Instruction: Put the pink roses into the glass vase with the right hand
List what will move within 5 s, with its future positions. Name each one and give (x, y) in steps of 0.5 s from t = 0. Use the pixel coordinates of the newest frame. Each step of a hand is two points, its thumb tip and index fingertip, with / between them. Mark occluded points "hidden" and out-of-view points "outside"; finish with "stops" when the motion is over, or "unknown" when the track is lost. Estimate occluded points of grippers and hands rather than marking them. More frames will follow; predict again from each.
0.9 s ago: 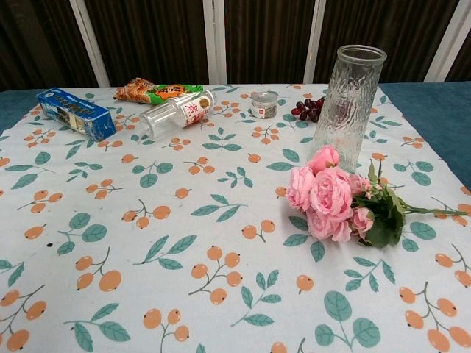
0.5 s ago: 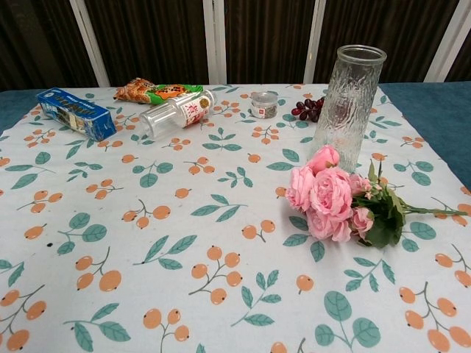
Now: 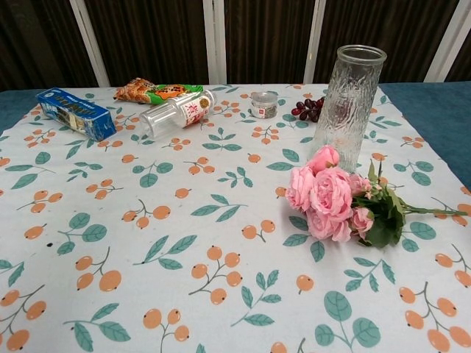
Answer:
pink rose bouquet: (355, 201) (355, 201) (355, 201) (358, 200) (388, 133) hidden (416, 16) (381, 21) (373, 30) (367, 31) (360, 36)
right robot hand: outside (429, 224)/(391, 134) (375, 235)/(349, 158) (353, 222)/(343, 169) (377, 157)/(380, 106) outside outside outside outside outside (347, 3)/(355, 0)

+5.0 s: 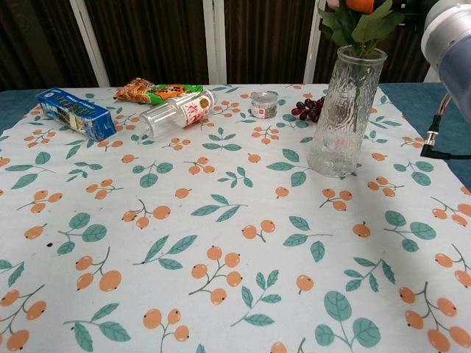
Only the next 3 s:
pink rose bouquet: (360, 37) (358, 40) (366, 40) (370, 40) (373, 41) stops
right robot hand: (347, 3)/(355, 0) (342, 7)/(352, 1) (348, 23)/(358, 9) (366, 33)/(383, 7) (388, 57)/(405, 16) (431, 94)/(434, 42) (470, 111)/(460, 58)

